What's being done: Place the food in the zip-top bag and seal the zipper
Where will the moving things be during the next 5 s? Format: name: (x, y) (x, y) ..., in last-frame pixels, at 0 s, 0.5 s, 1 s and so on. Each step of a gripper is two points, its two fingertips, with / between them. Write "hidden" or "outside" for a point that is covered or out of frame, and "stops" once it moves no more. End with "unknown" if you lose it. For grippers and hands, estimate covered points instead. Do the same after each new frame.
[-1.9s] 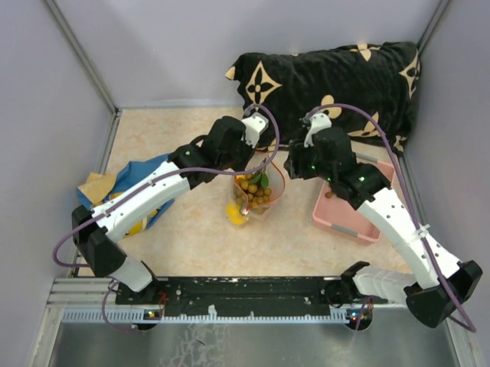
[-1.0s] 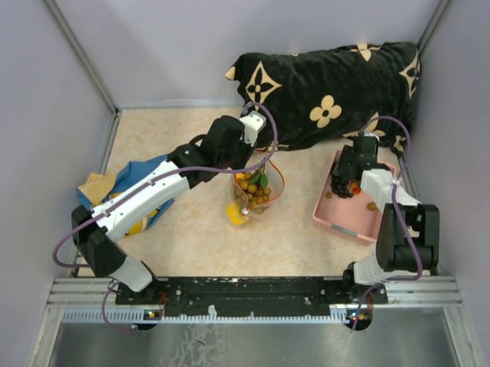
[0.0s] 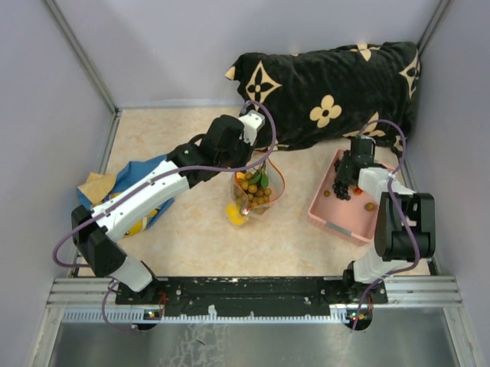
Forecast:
clear zip-top bag with orange zipper: (256, 190) (253, 189) (252, 189) (252, 189) (251, 189) (249, 189) (246, 188) (245, 187) (246, 186) stops
bunch of dark grapes: (341, 181) (346, 166) (325, 158) (277, 155) (261, 165) (252, 166) (245, 166) (242, 169) (242, 174) stops
bunch of brown longans: (254, 191) (253, 189) (250, 188) (250, 188) (250, 190) (249, 191) (245, 191) stops
robot's left gripper: (249, 157)/(249, 157) (246, 157)/(246, 157) (243, 155)/(243, 155) (244, 156)/(244, 156) (245, 156)/(245, 156) (245, 156)/(245, 156) (239, 154)/(239, 154) (234, 154)/(234, 154) (233, 154)/(233, 154) (232, 155)/(232, 155) (227, 153)/(227, 153)
robot's right gripper: (339, 177)/(344, 178) (346, 164)/(350, 165) (324, 157)/(327, 158) (278, 152)/(281, 152) (260, 160)/(262, 160) (250, 162)/(254, 164) (245, 162)/(251, 165) (243, 165)/(250, 165) (254, 158)/(264, 154) (264, 161)/(269, 159) (263, 157)/(263, 156)

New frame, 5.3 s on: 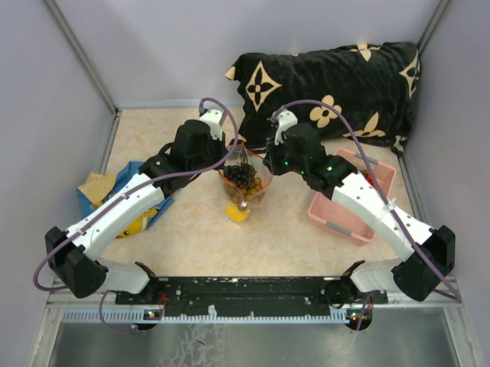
clear zip-top bag with orange zipper: (245, 182) (242, 184) (240, 186) (239, 186) (239, 186) (238, 185) (238, 185) (237, 185) (237, 185) (235, 187) (232, 190)
bunch of dark grapes: (239, 174) (237, 176) (234, 177) (234, 178) (234, 178) (233, 177) (233, 176) (234, 175) (233, 177) (228, 181) (222, 185)
red cherry tomato sprig with leaves: (360, 181) (360, 181) (360, 181) (358, 181) (354, 179) (352, 177) (344, 173) (298, 165) (256, 166) (240, 169) (235, 170)
bunch of brown longans: (244, 190) (241, 192) (239, 193) (238, 194) (238, 194) (237, 193) (237, 192) (236, 192) (236, 193) (234, 195) (232, 197)
yellow lemon: (237, 211) (232, 213) (228, 213) (227, 213) (226, 213) (225, 213) (225, 213) (224, 213) (224, 214) (222, 215) (219, 216)
robot's right gripper: (264, 161)/(267, 160) (310, 152)/(324, 152) (347, 168)/(362, 174) (350, 177)/(368, 184) (351, 177)/(364, 182) (353, 180)/(359, 182) (344, 172)/(350, 174) (291, 159)/(297, 158) (245, 168)/(250, 165) (230, 169)/(234, 167) (229, 170)/(233, 168)

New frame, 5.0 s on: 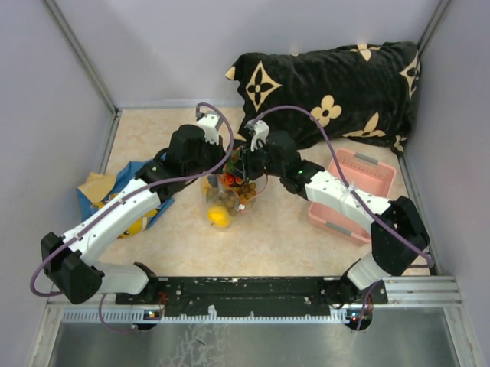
clear zip-top bag with orange zipper: (232, 190) (227, 189) (224, 188) (224, 187) (227, 188) (237, 192) (243, 194) (243, 192) (243, 192) (245, 192) (252, 193)
bunch of dark grapes: (222, 186) (222, 187) (223, 188) (226, 188) (229, 187) (232, 182) (234, 179) (234, 180) (234, 180) (236, 181) (244, 181)
red cherry tomato sprig with leaves: (235, 171) (233, 177) (232, 183) (233, 182) (234, 179) (238, 172) (239, 168) (239, 169) (238, 170) (241, 171) (248, 170)
bunch of brown longans: (232, 197) (226, 197) (221, 196) (222, 196) (225, 197) (236, 198) (243, 199) (242, 199) (243, 199) (245, 199) (251, 200)
yellow lemon: (219, 216) (210, 209) (202, 201) (203, 201) (208, 204) (228, 215) (240, 222) (240, 222) (241, 223) (245, 224) (248, 226)
orange pepper: hidden hidden hidden hidden hidden hidden (260, 208) (260, 208) (260, 208) (263, 210) (268, 213)
robot's left gripper: (229, 157)/(229, 157) (228, 157)/(228, 157) (230, 157)/(230, 157) (228, 156)/(228, 156) (227, 156)/(227, 156) (227, 152)/(227, 152) (214, 149)/(223, 150) (202, 170)/(224, 171) (213, 208)/(231, 213) (225, 196)/(233, 200) (231, 191)/(231, 191)
robot's right gripper: (229, 171)/(234, 168) (232, 182)/(237, 179) (228, 183)/(240, 175) (246, 174)/(257, 168) (253, 183)/(253, 183) (254, 173)/(254, 173) (255, 173)/(256, 173) (254, 172)/(255, 172) (255, 172)/(256, 172) (258, 171)/(259, 171) (269, 173)/(270, 173)

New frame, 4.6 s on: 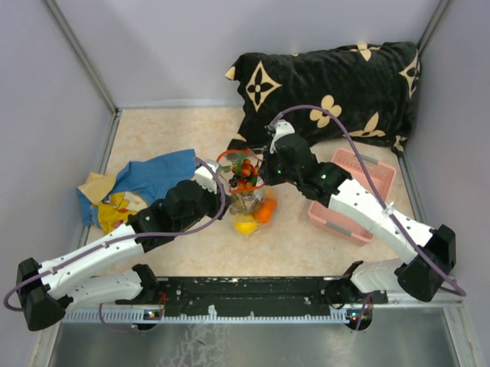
clear zip-top bag with orange zipper: (246, 193) (253, 193) (260, 194) (260, 190) (260, 186) (261, 187) (262, 188) (262, 188) (262, 187) (259, 190) (256, 194)
bunch of dark grapes: (237, 182) (245, 180) (253, 179) (254, 174) (254, 170) (257, 173) (260, 176) (260, 176) (260, 176) (254, 179) (248, 183)
red cherry tomato sprig with leaves: (242, 171) (250, 169) (257, 168) (260, 165) (263, 163) (267, 168) (270, 171) (271, 172) (271, 172) (260, 171) (248, 171)
bunch of brown longans: (246, 200) (252, 200) (258, 200) (257, 196) (256, 193) (255, 195) (255, 196) stops
yellow lemon: (246, 224) (248, 226) (250, 228) (249, 223) (247, 218) (245, 214) (243, 211) (243, 211) (243, 211) (248, 219) (255, 228)
robot's left gripper: (228, 196)/(233, 198) (232, 191)/(232, 191) (240, 193)/(240, 193) (243, 195)/(243, 195) (236, 187)/(236, 187) (230, 195)/(230, 196) (226, 187)/(238, 199) (226, 191)/(235, 202) (235, 195)/(235, 195) (234, 193)/(234, 193) (236, 197)/(236, 197)
robot's right gripper: (259, 171)/(259, 171) (271, 172)/(272, 172) (270, 157)/(285, 153) (270, 154)/(280, 150) (281, 145)/(282, 145) (290, 162)/(290, 162) (286, 161)/(287, 161) (286, 162)/(286, 162) (286, 162)/(287, 162) (288, 166)/(297, 165) (274, 151)/(292, 138)

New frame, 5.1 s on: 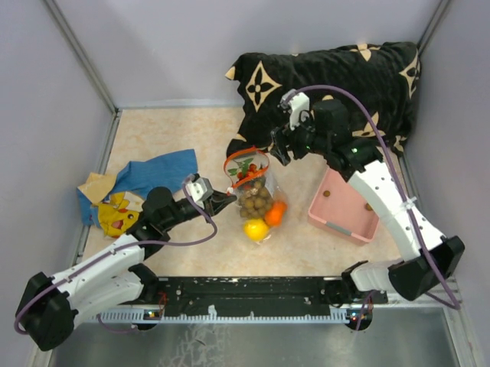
clear zip-top bag with orange zipper: (256, 194) (255, 197) (254, 198) (260, 189) (263, 190) (263, 191) (264, 192) (261, 197) (257, 206) stops
bunch of dark grapes: (247, 183) (247, 186) (247, 187) (252, 181) (260, 183) (260, 185) (260, 184) (257, 187) (254, 192) hidden hidden
red cherry tomato sprig with leaves: (247, 171) (242, 174) (238, 175) (252, 172) (260, 173) (258, 175) (259, 176) (260, 181) (262, 189) (263, 192) (264, 193)
bunch of brown longans: (256, 200) (256, 202) (256, 202) (256, 199) (254, 202) (254, 204) (253, 204) (250, 207) (245, 213) stops
yellow lemon: (256, 229) (259, 230) (260, 231) (254, 219) (245, 218) (248, 219) (250, 219) (241, 223) (229, 229) (226, 231) (226, 233)
orange pepper: (275, 213) (276, 212) (277, 211) (275, 212) (268, 220) (271, 219) (272, 219) (264, 225) (253, 235) (250, 238) (250, 239)
robot's left gripper: (237, 197)/(237, 197) (239, 198)/(239, 198) (239, 199)/(239, 199) (231, 187)/(231, 187) (231, 191)/(236, 199) (230, 181)/(240, 196) (240, 188)/(240, 188) (239, 186)/(240, 186) (243, 191)/(243, 192) stops
robot's right gripper: (271, 151)/(289, 137) (238, 140)/(253, 128) (249, 163)/(250, 162) (275, 150)/(275, 150) (275, 170)/(275, 170) (276, 169)/(277, 169) (277, 170)/(277, 170) (280, 178)/(292, 173) (266, 165)/(284, 150) (265, 178)/(278, 165) (270, 185)/(285, 171)

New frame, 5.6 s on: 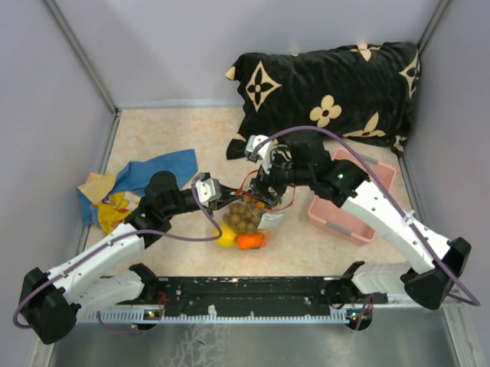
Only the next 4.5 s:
clear zip-top bag with orange zipper: (256, 209) (256, 206) (254, 208) (252, 207) (253, 208) (252, 207) (252, 208) (252, 209) (250, 211) (246, 213)
red cherry tomato sprig with leaves: (265, 195) (273, 193) (272, 190) hidden hidden hidden (275, 194) (275, 199) (272, 199) (266, 200)
yellow lemon: (226, 236) (223, 227) (226, 231) (228, 230) (229, 228) (226, 227) (221, 224) (213, 220) (212, 223) (208, 226)
orange pepper: (250, 241) (247, 235) (252, 235) (255, 231) (255, 231) (253, 232) (246, 233) (237, 235) (237, 237) (234, 239)
robot's left gripper: (243, 194)/(243, 195) (245, 187)/(245, 188) (245, 188)/(245, 189) (244, 188)/(244, 189) (232, 179)/(238, 191) (238, 182)/(241, 188) (242, 189)/(242, 189) stops
robot's right gripper: (250, 195)/(258, 173) (244, 200)/(247, 172) (245, 191)/(246, 178) (245, 188)/(245, 187) (249, 188)/(249, 188) (247, 188)/(247, 187) (246, 195)/(248, 182) (239, 189)/(239, 177) (239, 186)/(239, 185) (246, 188)/(246, 187)

